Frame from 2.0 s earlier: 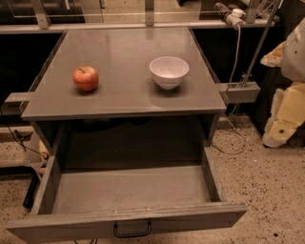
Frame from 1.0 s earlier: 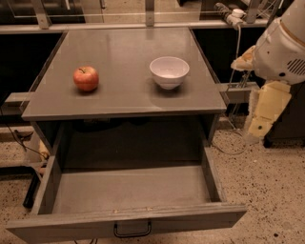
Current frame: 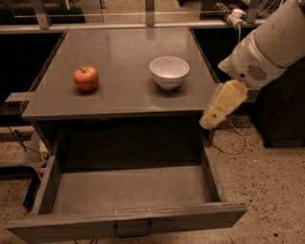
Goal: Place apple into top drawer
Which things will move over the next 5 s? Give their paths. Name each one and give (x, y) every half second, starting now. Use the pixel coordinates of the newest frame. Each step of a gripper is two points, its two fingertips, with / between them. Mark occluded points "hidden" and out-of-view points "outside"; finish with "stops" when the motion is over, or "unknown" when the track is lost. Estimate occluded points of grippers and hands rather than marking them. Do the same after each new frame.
robot gripper with yellow fingers: (205, 124)/(219, 66) (195, 105)/(215, 55) (185, 87)/(212, 43) (158, 88)/(182, 42) (131, 89)/(153, 41) (113, 90)/(133, 40) (113, 90)/(132, 41) (102, 89)/(119, 45) (93, 91)/(105, 50) (87, 94)/(100, 54) (81, 93)/(92, 54)

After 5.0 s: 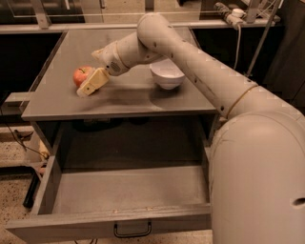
red apple: (86, 79) (86, 79) (86, 78) (85, 78) (84, 78) (86, 78) (91, 78) (98, 88) (101, 95) (102, 106) (102, 126)
robot gripper with yellow fingers: (81, 93)/(92, 54) (78, 94)/(90, 56) (76, 94)/(86, 59) (74, 92)/(82, 64) (73, 88)/(78, 69) (76, 87)/(80, 68) (79, 86)/(85, 67) (83, 96)/(91, 76) (85, 104)/(95, 83) (85, 115)/(97, 94) (84, 133)/(100, 112)

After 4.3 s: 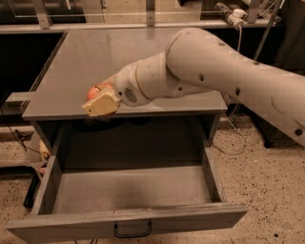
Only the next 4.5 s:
red apple: (102, 99) (102, 119) (102, 139) (101, 156) (102, 167) (106, 168) (109, 168) (113, 167) (117, 167) (117, 167)
gray wooden drawer with black handle: (131, 182) (131, 182) (131, 182) (131, 182) (131, 182) (131, 182) (131, 182) (131, 182) (131, 189) (131, 190)
robot gripper with yellow fingers: (86, 108)/(96, 88) (84, 127)/(99, 106) (83, 146)/(103, 124) (82, 162)/(105, 140) (84, 173)/(108, 152) (88, 173)/(112, 153) (92, 172)/(116, 155) (97, 169)/(121, 156) (102, 167)/(127, 156) (102, 167)/(127, 155)

